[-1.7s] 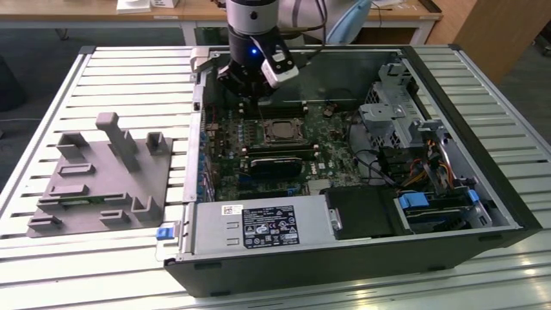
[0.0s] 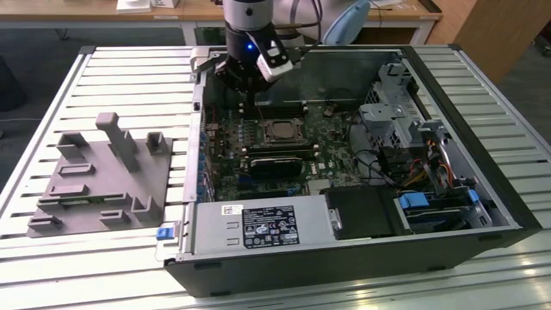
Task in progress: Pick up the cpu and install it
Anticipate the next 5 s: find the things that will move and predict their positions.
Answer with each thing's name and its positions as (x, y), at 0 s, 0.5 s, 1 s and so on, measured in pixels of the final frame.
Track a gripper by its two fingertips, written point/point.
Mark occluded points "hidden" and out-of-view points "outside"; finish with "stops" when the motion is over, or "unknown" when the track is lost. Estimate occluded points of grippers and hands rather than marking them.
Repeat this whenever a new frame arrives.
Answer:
metal CPU socket locking lever: (261, 113) (265, 113) (269, 113) (273, 113) (276, 114) stops
gripper: (251, 108)/(251, 108) (252, 107)/(251, 107) (256, 107)/(255, 107) (263, 107)/(263, 107) (272, 106)/(271, 106) (273, 106)/(273, 106) (273, 105)/(273, 105) (274, 107)/(274, 107) (276, 110)/(275, 110) (278, 111)/(278, 111) (279, 113)/(279, 113)

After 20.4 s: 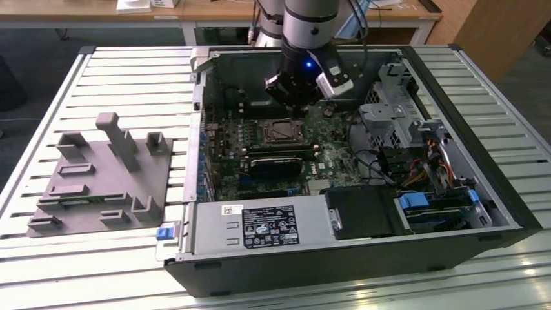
gripper: (294, 121)/(294, 121) (296, 127)/(295, 127) (297, 131)/(296, 132) (295, 133)/(294, 133) (293, 135)/(292, 135) (288, 136)/(288, 136) (286, 136)/(286, 136) (282, 137)/(281, 137) (278, 138)/(277, 138) stops

